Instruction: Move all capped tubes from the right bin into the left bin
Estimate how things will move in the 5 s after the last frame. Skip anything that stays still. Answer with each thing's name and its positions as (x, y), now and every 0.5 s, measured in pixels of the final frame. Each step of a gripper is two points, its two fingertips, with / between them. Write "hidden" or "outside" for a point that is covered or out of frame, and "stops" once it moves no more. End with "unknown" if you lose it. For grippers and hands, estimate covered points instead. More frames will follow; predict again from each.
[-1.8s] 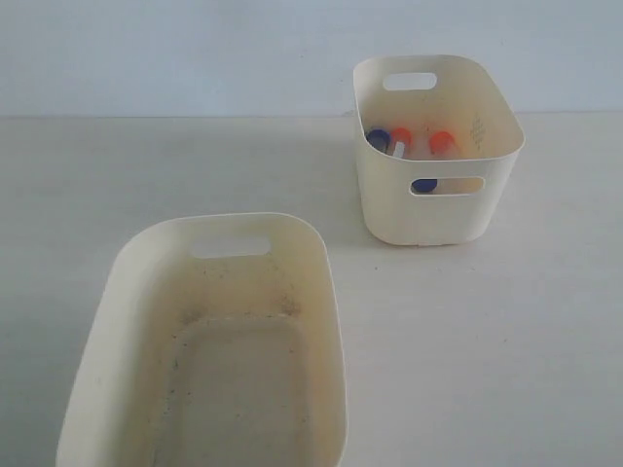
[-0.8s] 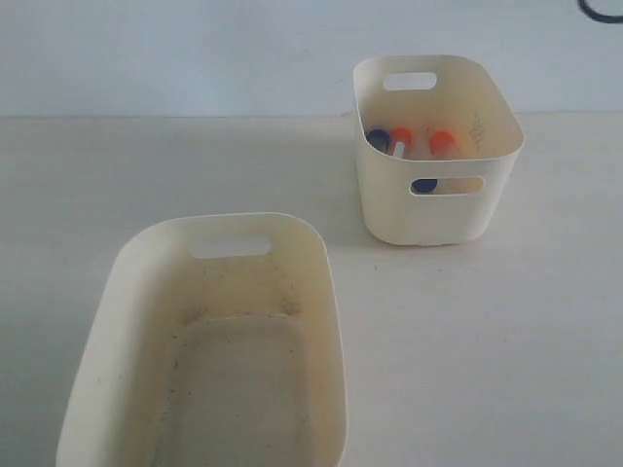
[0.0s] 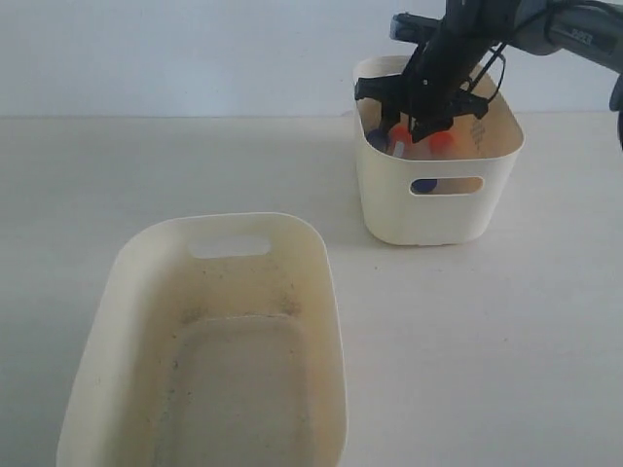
labelled orange-capped tube: (398, 148) (400, 149) (403, 154) (419, 107) (415, 95) (327, 220) (238, 345) (201, 400) (181, 404) (172, 406) (172, 406)
blue-capped tube: (422, 171) (427, 172) (436, 172) (436, 172) (436, 172) hidden hidden (436, 172) stops
robot's right gripper: (379, 131)/(412, 136) (381, 149)/(413, 154) (381, 165)/(413, 170) (388, 163)/(410, 166) (424, 63)/(453, 66) (271, 225)/(310, 227) (162, 270)/(253, 268) (398, 68)/(398, 69) (379, 120)/(390, 125) (371, 136)/(398, 148) (357, 141)/(385, 152)

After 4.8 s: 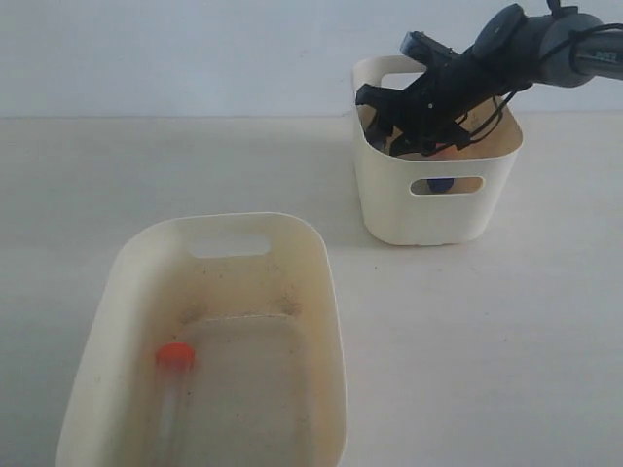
blue-capped tube: (436, 172) (429, 172) (421, 172) hidden hidden (420, 170) (437, 170) stops
robot's right gripper: (363, 138)/(390, 149) (354, 140)/(390, 155) (355, 138)/(389, 153) (366, 134)/(383, 141) (389, 131)/(408, 135) (384, 136)/(420, 143) (391, 144)/(429, 146) (396, 134)/(433, 134) (399, 132)/(437, 130) (405, 142)/(443, 132) (410, 166)/(447, 156)

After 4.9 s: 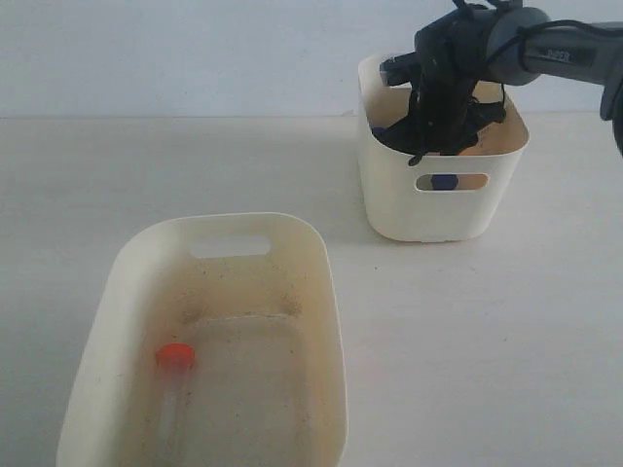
blue-capped tube: (441, 171) (440, 171) (437, 172) (448, 118) (413, 131) (238, 349) (207, 428) stops
robot's right gripper: (410, 162)/(448, 152) (417, 179)/(454, 169) (424, 182)/(450, 175) (430, 108)/(460, 101) (403, 89)/(442, 91) (183, 331)/(261, 321) (332, 101)/(376, 114) (384, 105)/(413, 116) (377, 129)/(403, 140) (378, 148)/(404, 159) (378, 145)/(407, 158)

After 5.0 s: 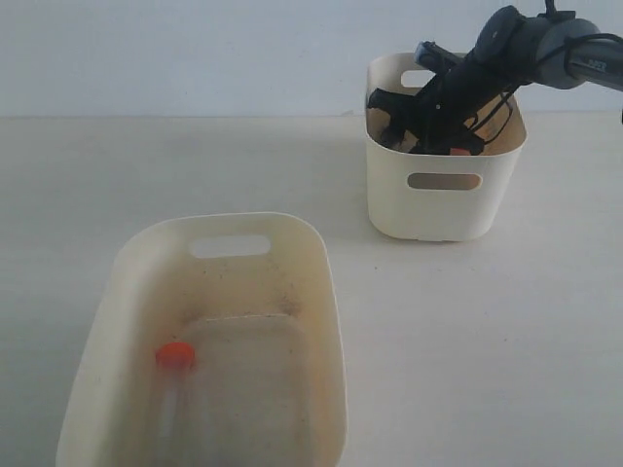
blue-capped tube: (391, 142) (392, 143) (392, 144) (406, 142) (417, 142) (415, 141) (412, 140) hidden hidden (406, 106) (335, 177)
robot's right gripper: (378, 145)/(407, 158) (379, 155)/(409, 168) (397, 170)/(398, 170) (385, 152)/(417, 166) (380, 116)/(412, 133) (386, 124)/(419, 140) (392, 118)/(424, 136) (387, 140)/(413, 153) (397, 146)/(418, 154) (414, 52)/(441, 55) (313, 158)/(348, 158)

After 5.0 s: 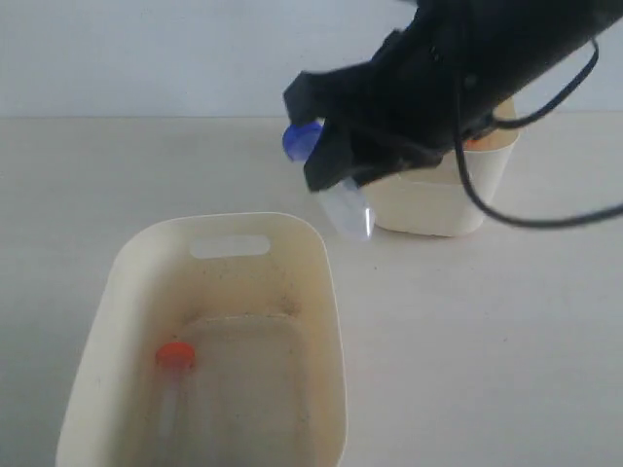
blue-capped tube: (330, 182) (279, 362) (280, 416) (288, 417) stops
cream plastic bin: (439, 142) (439, 142) (439, 142) (439, 142) (439, 142) (439, 141) (441, 141) (452, 143) stops
robot's right gripper: (306, 171)/(342, 171) (221, 315)/(268, 301) (260, 186)/(290, 183) (411, 59)/(428, 57) (394, 130)/(437, 120) (398, 82)/(445, 73) (495, 83)/(546, 84) (513, 137)/(514, 137) (521, 135)/(521, 134) (520, 134)/(521, 133) (513, 137)/(567, 121)

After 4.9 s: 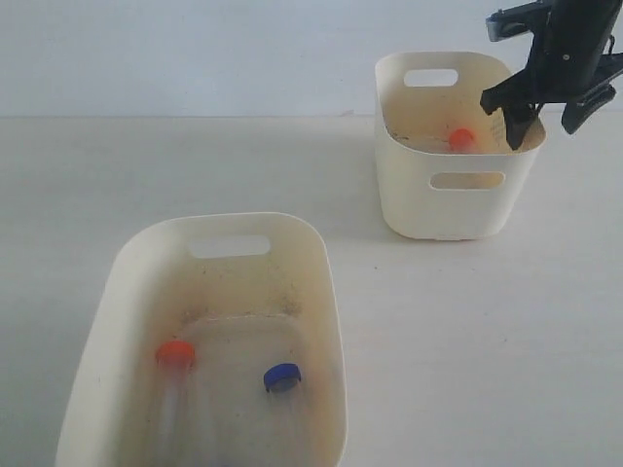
robot's right gripper: (509, 141)/(562, 125) (492, 46)/(536, 42) (422, 95)/(460, 89) (433, 113)/(469, 106) (429, 135)/(476, 125) (430, 143)/(477, 133) (445, 145)/(496, 135) (439, 139)/(489, 128) (442, 126)/(491, 110) (436, 124)/(484, 110) (441, 149)/(486, 133)

